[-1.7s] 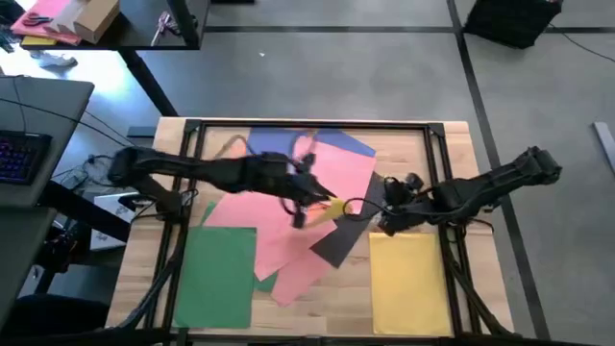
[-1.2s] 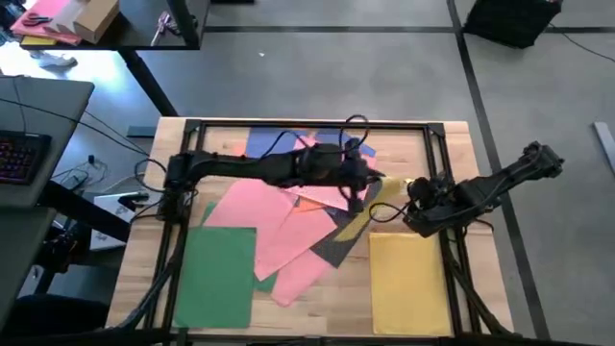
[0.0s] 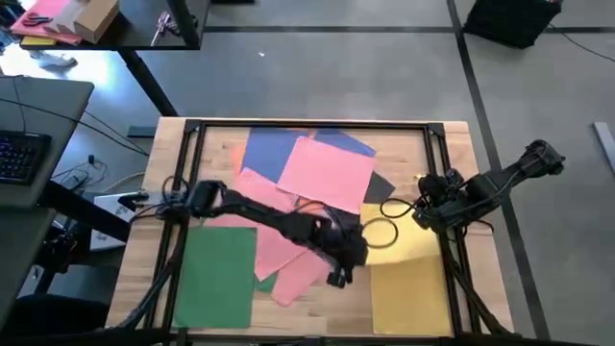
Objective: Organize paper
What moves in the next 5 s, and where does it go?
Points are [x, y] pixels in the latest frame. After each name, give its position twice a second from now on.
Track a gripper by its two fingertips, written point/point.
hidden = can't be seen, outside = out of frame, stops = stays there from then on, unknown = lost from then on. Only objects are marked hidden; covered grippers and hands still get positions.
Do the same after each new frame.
yellow paper sheet: [400, 234] [403, 250] [406, 266] [407, 273] [402, 275] [399, 276] [401, 278] [406, 281] [411, 285] stops
left gripper: [368, 247]/[366, 251] [370, 276]/[369, 279] [373, 304]/[371, 307] [375, 304]/[373, 310] [361, 300]/[354, 311] [326, 299]/[314, 309] [308, 295]/[295, 303] [306, 287]/[293, 294] [304, 273]/[291, 284] [301, 235]/[295, 247] [301, 211]/[299, 221]
right gripper: [419, 179]/[422, 203] [417, 180]/[419, 204] [414, 181]/[417, 205] [404, 185]/[406, 210] [383, 211]/[386, 233] [356, 243]/[363, 259] [350, 259]/[359, 271] [357, 268]/[366, 277] [362, 270]/[371, 277] [353, 241]/[359, 254] [343, 219]/[347, 234]

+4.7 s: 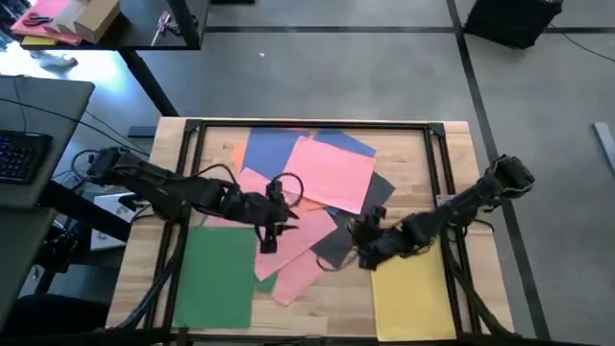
pink paper sheet: [327, 174] [327, 174] [328, 173] [329, 173] [329, 173] [328, 171] [343, 163] [375, 175] [371, 183] [374, 185] [368, 175]
black paper sheet: [344, 211] [344, 209] [343, 207] [344, 203] [346, 202] [345, 204] [345, 205] [345, 205] [336, 201] [328, 199] [327, 199]
left gripper: [300, 217]/[299, 228] [302, 208]/[300, 216] [303, 198]/[301, 204] [305, 190]/[302, 194] [306, 190]/[303, 194] [302, 181]/[304, 191] [309, 183]/[312, 195] [325, 186]/[326, 198] [322, 189]/[320, 196] [315, 190]/[313, 196] [314, 190]/[312, 196]
right gripper: [347, 223]/[350, 239] [340, 216]/[345, 231] [334, 210]/[340, 222] [329, 204]/[336, 214] [332, 203]/[336, 209] [333, 199]/[336, 203] [346, 180]/[349, 184] [351, 186]/[354, 190] [345, 194]/[349, 202] [349, 200]/[352, 206] [347, 195]/[350, 201]

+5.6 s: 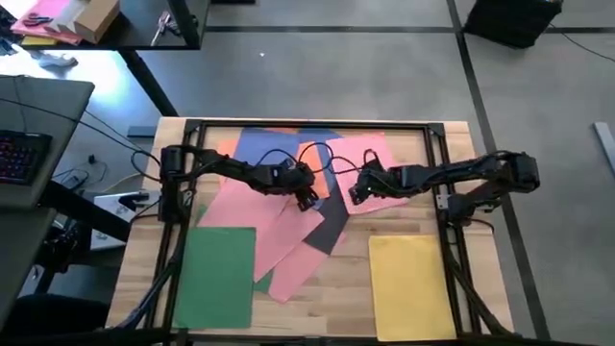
pink paper sheet: [367, 173] [369, 172] [377, 172] [386, 171] [394, 171] stops
left gripper: [314, 190]/[312, 196] [314, 190]/[312, 196] [314, 190]/[312, 196] [314, 190]/[312, 196] [314, 190]/[312, 196] [314, 188]/[312, 194] [306, 187]/[303, 193] [284, 199]/[280, 204] [271, 211]/[266, 215] stops
right gripper: [351, 189]/[354, 194] [368, 194]/[371, 199] [368, 195]/[371, 200] [367, 195]/[370, 200] [367, 196]/[370, 201] [368, 194]/[371, 199] [365, 193]/[367, 201] [339, 207]/[341, 222] [309, 231]/[312, 244] [299, 238]/[303, 247] [297, 235]/[301, 241]

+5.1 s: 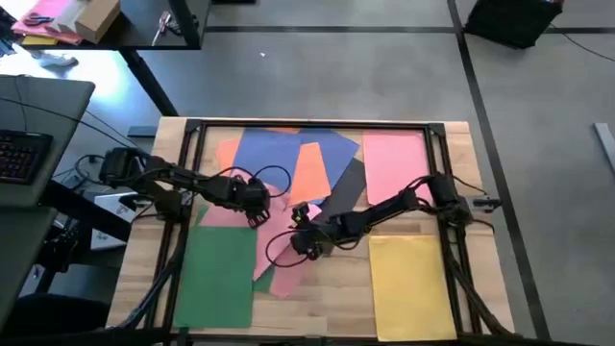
pink paper sheet: [276, 230] [283, 232] [336, 205] [364, 193] [375, 192] [387, 190] [383, 192] [398, 178] [395, 170] stops
left gripper: [267, 213]/[262, 217] [270, 204]/[266, 209] [265, 198]/[261, 203] [264, 193]/[261, 200] [266, 189]/[262, 200] [268, 185]/[264, 199] [273, 185]/[268, 199] stops
right gripper: [297, 234]/[301, 239] [307, 235]/[310, 240] [346, 220]/[350, 224] [370, 210]/[374, 213] [385, 204]/[388, 207] [400, 197]/[402, 201] [381, 197]/[384, 201] [382, 180]/[386, 182] [379, 163]/[382, 163] [376, 161]/[386, 161] [368, 161]/[380, 162]

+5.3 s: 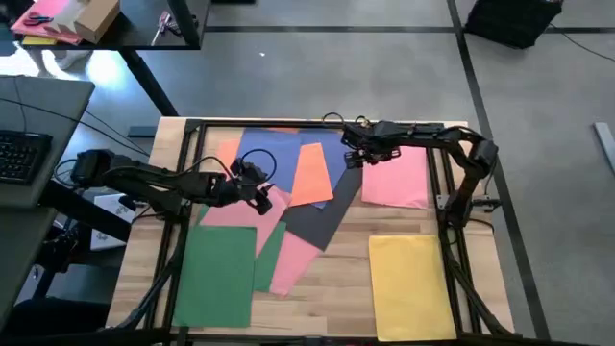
pink paper sheet: [245, 211] [245, 211] [245, 211] [245, 211] [245, 211] [245, 211] [245, 210] [245, 208] [246, 203] [303, 156] [355, 163]
left gripper: [275, 185]/[268, 199] [275, 185]/[268, 199] [275, 185]/[268, 199] [272, 187]/[266, 200] [261, 192]/[256, 202] [239, 197]/[234, 206] [242, 194]/[237, 203] [245, 192]/[240, 200] [247, 185]/[241, 194] [248, 169]/[245, 189] [253, 170]/[249, 191]
right gripper: [363, 161]/[376, 162] [363, 156]/[375, 158] [366, 155]/[377, 156] [344, 170]/[353, 174] [310, 190]/[317, 199] [283, 205]/[286, 217] [280, 203]/[284, 214] [278, 202]/[281, 210] [277, 197]/[280, 201] [313, 167]/[316, 171] [359, 176]/[362, 180]

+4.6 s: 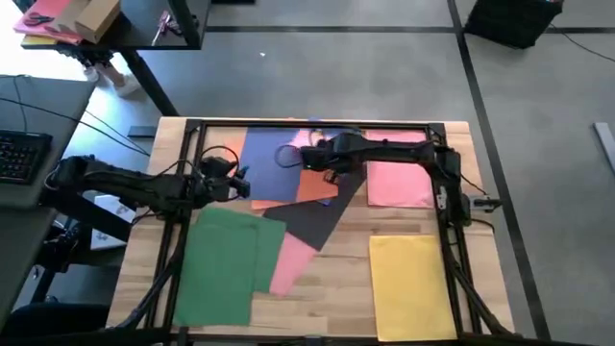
pink paper sheet: [314, 147] [365, 167] [378, 176] [384, 174] [377, 185] [384, 175] [388, 178] [392, 181] [396, 176] [401, 169] [401, 169]
left gripper: [248, 166]/[246, 187] [255, 171]/[250, 191] [257, 170]/[252, 190] [259, 167]/[257, 186] [257, 171]/[264, 179] [258, 177]/[265, 186] stops
right gripper: [320, 161]/[324, 165] [369, 180]/[372, 184] [357, 182]/[360, 185] [359, 185]/[364, 186] [348, 201]/[353, 202] [350, 189]/[355, 190] [354, 190]/[359, 191] [359, 192]/[363, 193] [364, 185]/[369, 185] [371, 175]/[375, 176] [372, 177]/[376, 178]

